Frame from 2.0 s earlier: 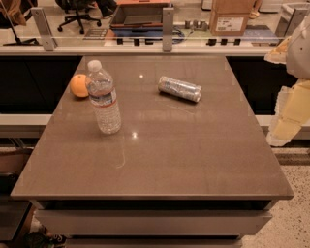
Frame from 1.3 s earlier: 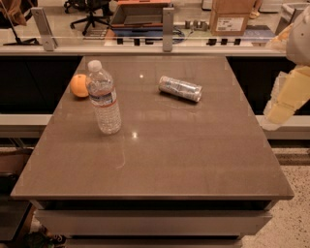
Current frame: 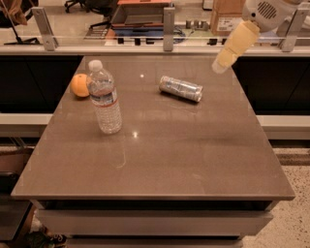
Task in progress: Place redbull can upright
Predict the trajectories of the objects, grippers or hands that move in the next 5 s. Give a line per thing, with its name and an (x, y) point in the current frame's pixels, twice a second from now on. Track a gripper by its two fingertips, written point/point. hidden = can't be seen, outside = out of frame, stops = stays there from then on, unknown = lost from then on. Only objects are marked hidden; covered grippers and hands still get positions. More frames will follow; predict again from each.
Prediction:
robot gripper with yellow fingers: (217, 70)/(240, 22) (203, 70)/(225, 26) (191, 74)/(212, 34) (183, 78)/(205, 43) (178, 82)/(199, 49) (172, 87)/(195, 55) (168, 91)/(193, 60) (168, 94)/(193, 65) (169, 95)/(191, 69) (173, 91)/(185, 75) (174, 90)/(183, 77)

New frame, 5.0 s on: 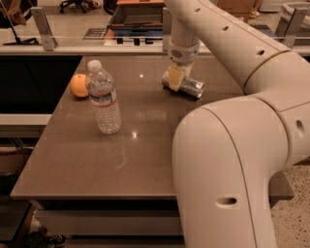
silver Red Bull can: (183, 84) (182, 84) (182, 83) (189, 77) (196, 70) (200, 62) (200, 55) (198, 53) (194, 55) (188, 60) (182, 64)
robot gripper with yellow fingers: (174, 90)/(183, 77) (173, 89)/(183, 76) (173, 89)/(183, 76) (180, 82)/(189, 69) (186, 75)/(195, 62) (189, 67)/(197, 54) (191, 59)/(198, 46) (190, 56)/(196, 42) (186, 58)/(192, 44) (181, 63)/(187, 49) (176, 68)/(182, 53)

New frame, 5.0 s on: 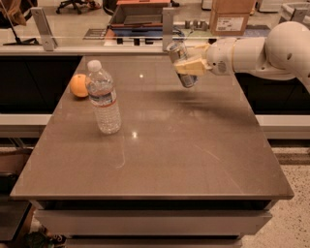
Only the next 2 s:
silver Red Bull can: (182, 64) (181, 68) (183, 72) (185, 73) (186, 74)
robot gripper with yellow fingers: (176, 68)/(182, 53) (175, 71)/(181, 57) (176, 74)/(183, 62) (178, 74)/(185, 63) (179, 75)/(186, 64)

